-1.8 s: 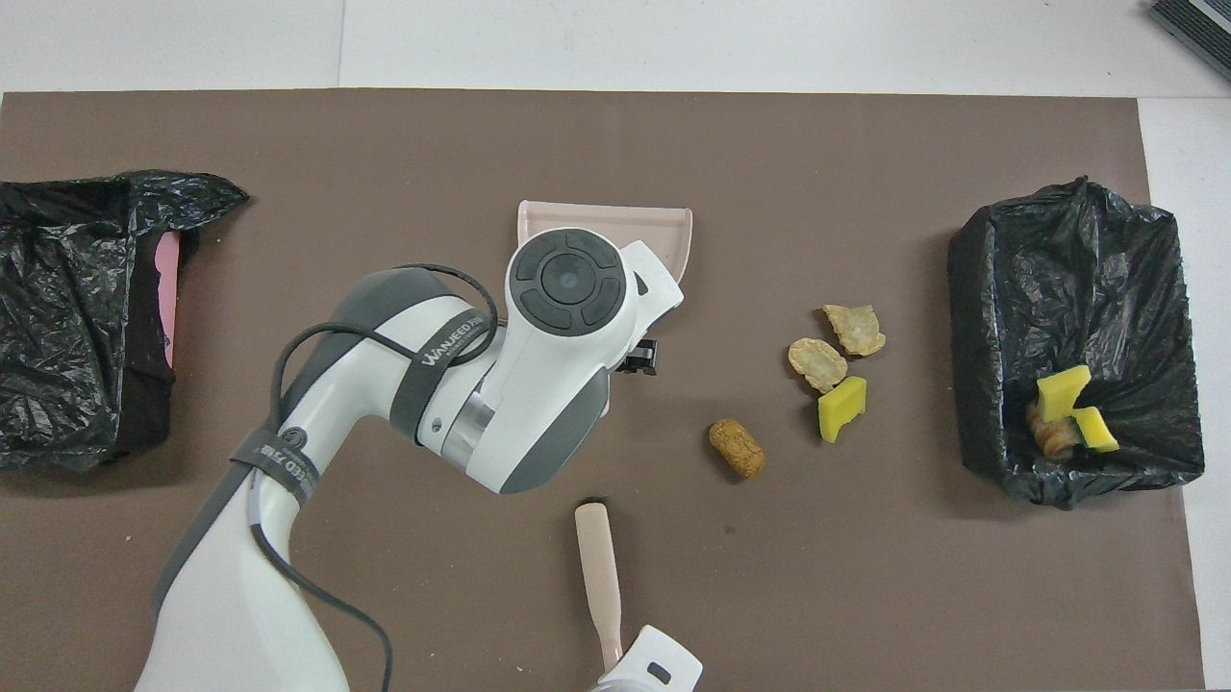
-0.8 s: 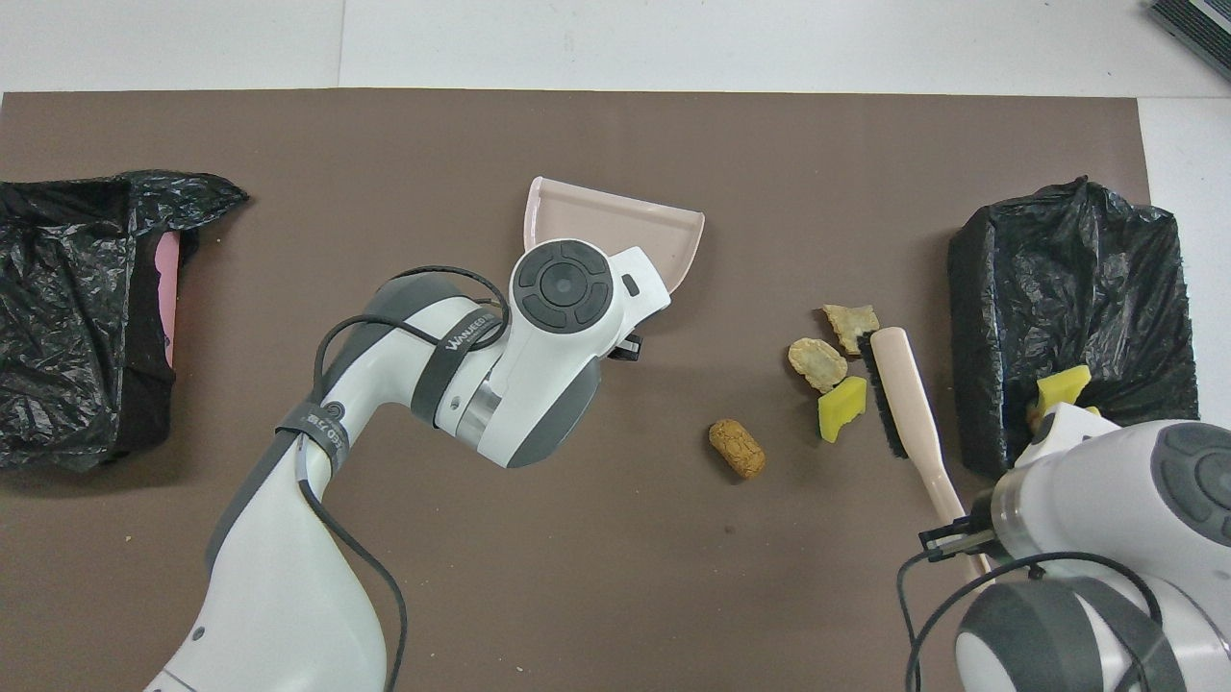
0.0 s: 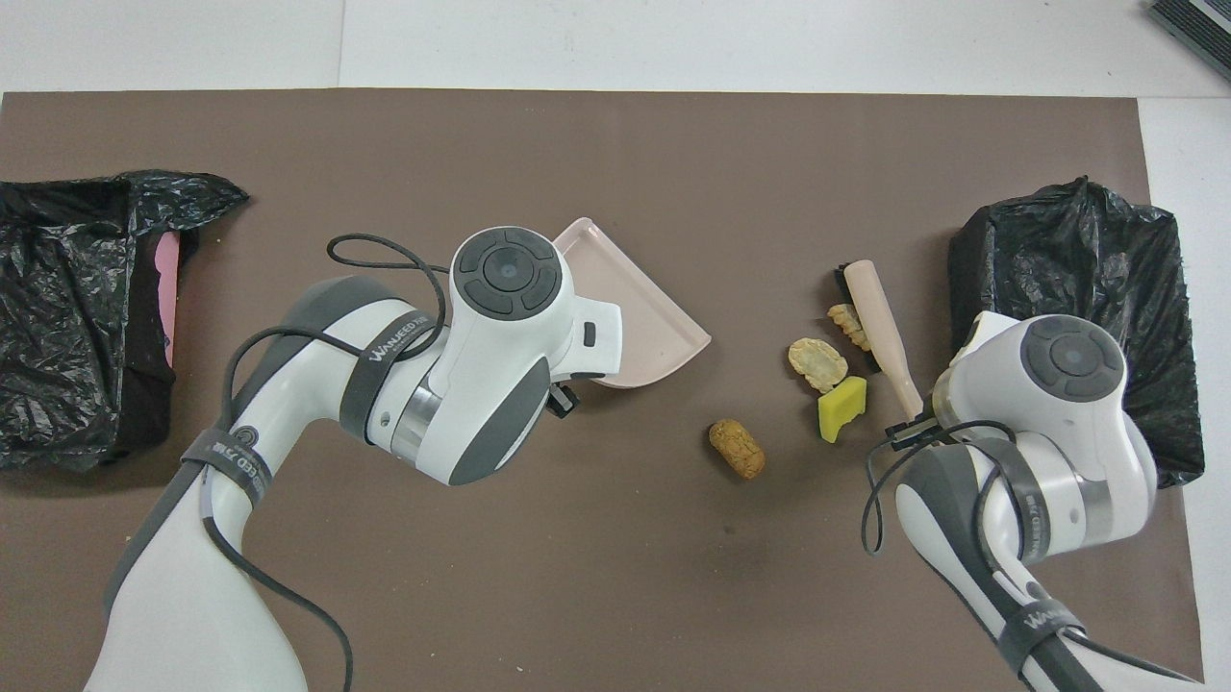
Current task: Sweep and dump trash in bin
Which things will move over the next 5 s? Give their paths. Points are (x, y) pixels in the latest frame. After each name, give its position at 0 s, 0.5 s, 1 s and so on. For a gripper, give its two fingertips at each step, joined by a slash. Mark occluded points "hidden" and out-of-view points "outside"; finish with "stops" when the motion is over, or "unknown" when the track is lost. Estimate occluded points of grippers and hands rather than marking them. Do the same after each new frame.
pale pink dustpan: (615, 317) (612, 369) (615, 398) (613, 406) (611, 406) (609, 406) (609, 407) (608, 411) (606, 428) stops
beige hand brush: (892, 361) (780, 375) (800, 360) (833, 351) (745, 390) (707, 398) (720, 390) (754, 397) (857, 448) (735, 475) (671, 474)
jagged pale bread piece: (852, 327) (735, 338) (720, 344) (715, 345) (689, 350) (651, 357) (648, 355) (649, 356) (658, 364) (652, 357) (631, 360)
oval pale bread piece: (818, 361) (733, 377) (718, 388) (715, 389) (698, 398) (660, 416) (647, 421) (636, 428) (635, 443) (612, 443) (605, 442)
yellow-green sponge piece: (841, 406) (816, 400) (814, 406) (819, 404) hidden hidden hidden hidden (810, 406) (667, 420) (592, 414)
brown nugget: (737, 448) (737, 448) (737, 448) (737, 448) (729, 448) (707, 447) (711, 442) (713, 439) (712, 443) (664, 477) (616, 471)
left gripper: (541, 354)/(556, 373) (535, 388)/(544, 409) (542, 417)/(550, 438) (534, 418)/(539, 439) (530, 419)/(536, 440) (528, 417)/(534, 438) (527, 417)/(532, 438) (525, 421)/(531, 443) (525, 439)/(531, 460) stops
right gripper: (910, 429)/(931, 421) (787, 442)/(809, 436) (809, 427)/(831, 421) (855, 416)/(876, 406) (762, 451)/(783, 443) (720, 461)/(741, 455) (735, 459)/(756, 452) (771, 468)/(792, 461) (873, 513)/(894, 505) (739, 539)/(760, 535) (675, 541)/(698, 536)

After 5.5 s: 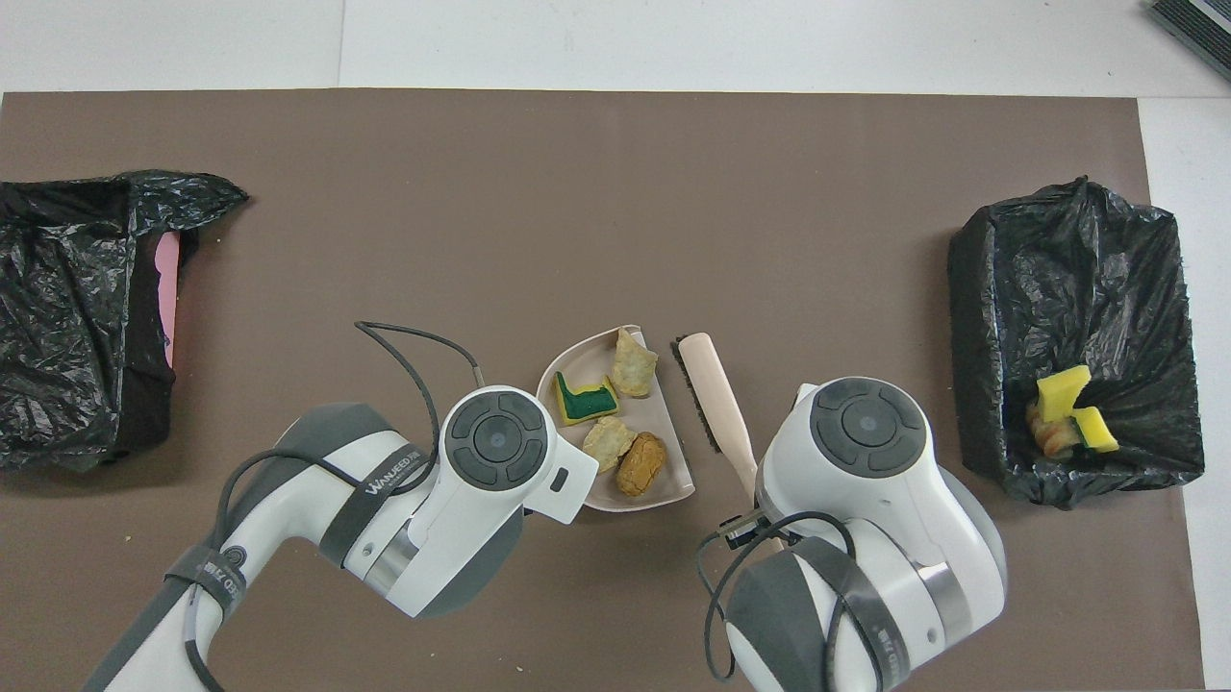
pale pink dustpan: (598, 423) (585, 419) (473, 377) (303, 336) (108, 291) (4, 295) (0, 323) hidden hidden (81, 294) (347, 294)
beige hand brush: (731, 432) (752, 411) (710, 478) (661, 530) (633, 553) stops
jagged pale bread piece: (631, 363) (623, 359) (522, 316) (349, 269) (125, 222) hidden hidden (81, 323) (81, 323) hidden hidden
oval pale bread piece: (608, 442) (591, 438) (478, 398) (312, 362) (107, 327) hidden hidden (40, 413) (40, 413) (40, 413) hidden
yellow-green sponge piece: (585, 400) (573, 392) (471, 347) (300, 309) hidden hidden hidden (46, 359) (46, 359) hidden hidden
brown nugget: (640, 463) (619, 459) (509, 423) (347, 386) (138, 346) (12, 337) (9, 354) (81, 406) (81, 406) (81, 406) hidden
left gripper: (519, 442)/(527, 463) (500, 433)/(506, 454) (365, 377)/(369, 399) (173, 353)/(177, 374) outside outside outside outside outside outside (253, 373)/(272, 387)
right gripper: (752, 500)/(773, 490) (765, 479)/(787, 471) (705, 547)/(728, 545) (655, 598)/(678, 596) (627, 619)/(650, 618) (620, 617)/(643, 616) (634, 594)/(656, 596) (805, 386)/(805, 428) (1087, 279)/(1087, 321) outside outside

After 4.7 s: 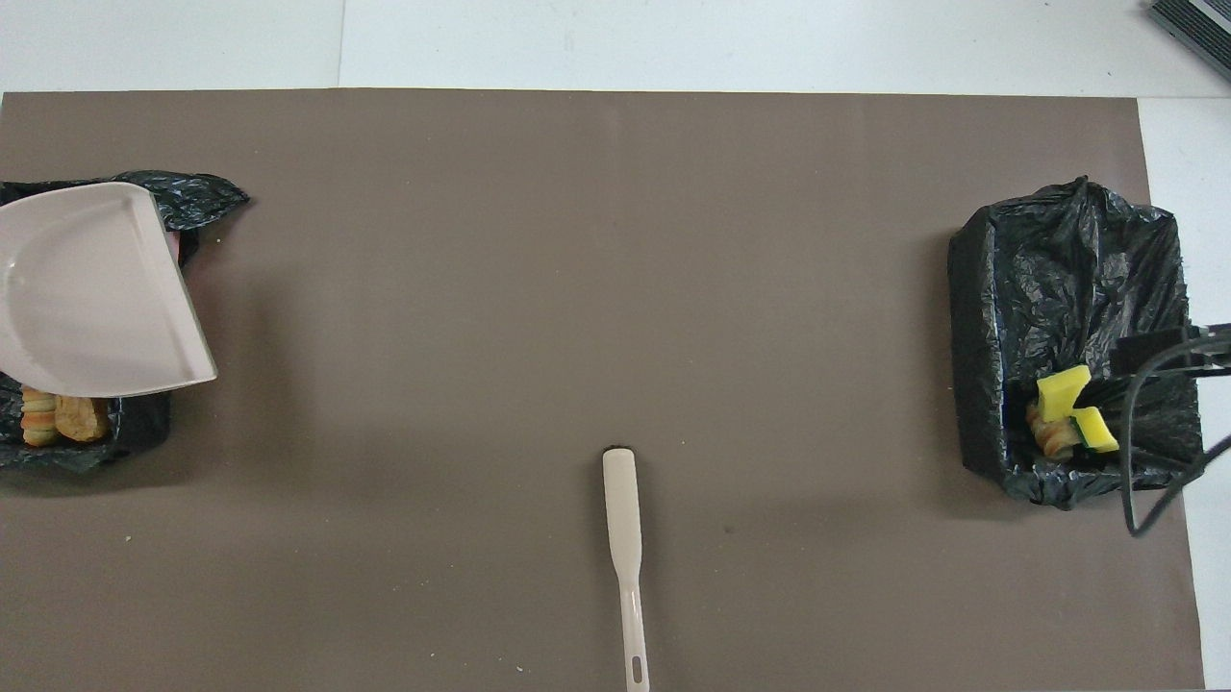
pale pink dustpan: (81, 294) (399, 286) (511, 268) (575, 257) (615, 247) stops
left gripper: outside (326, 372)/(348, 383) (486, 364)/(511, 366) (564, 343)/(589, 343) (610, 329)/(633, 329) (602, 329)/(638, 329) (548, 294)/(584, 307) (446, 269)/(467, 293) (342, 259)/(342, 290) outside outside

